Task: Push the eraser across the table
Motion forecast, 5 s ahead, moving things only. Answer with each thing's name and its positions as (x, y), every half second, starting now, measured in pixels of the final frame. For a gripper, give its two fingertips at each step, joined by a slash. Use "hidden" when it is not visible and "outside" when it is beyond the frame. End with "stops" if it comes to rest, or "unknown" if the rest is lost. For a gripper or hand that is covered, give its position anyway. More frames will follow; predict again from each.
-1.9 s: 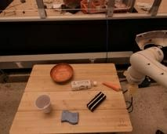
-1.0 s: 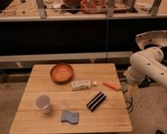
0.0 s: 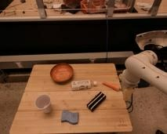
robot's right gripper: (124, 99)/(119, 81) (121, 102)/(115, 83) (118, 105)/(111, 86) (115, 106)/(107, 87) (112, 107)/(104, 89) (111, 108)/(102, 90) (110, 108)/(100, 90) (109, 108)/(99, 91) (108, 109)/(98, 92) (108, 109)/(97, 92) (107, 110)/(96, 93)

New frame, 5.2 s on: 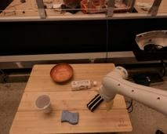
robot's right gripper: (107, 110)/(95, 94) (107, 111)/(94, 94) (106, 111)/(93, 95) (103, 110)/(93, 98) (98, 106)/(96, 104) (101, 109)/(99, 107) (102, 111)/(100, 109) (102, 110)/(100, 108) (101, 108)/(100, 107) (100, 107)/(98, 105) (98, 106)/(97, 104)

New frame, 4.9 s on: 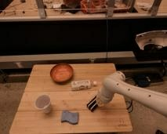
robot's right gripper: (98, 106)/(97, 104) (97, 106)/(96, 105) (94, 105)/(93, 103) (93, 106)/(91, 104) (91, 107)/(90, 106) (90, 108)/(89, 107) (90, 108)/(88, 107) (91, 108)/(89, 106) (90, 108)/(89, 106) stops

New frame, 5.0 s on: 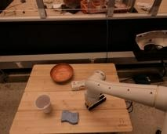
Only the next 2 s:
robot's right gripper: (89, 107)/(88, 105) (89, 106)/(88, 105) (89, 106)/(88, 104) (89, 104)/(88, 103) (87, 104)/(85, 103)

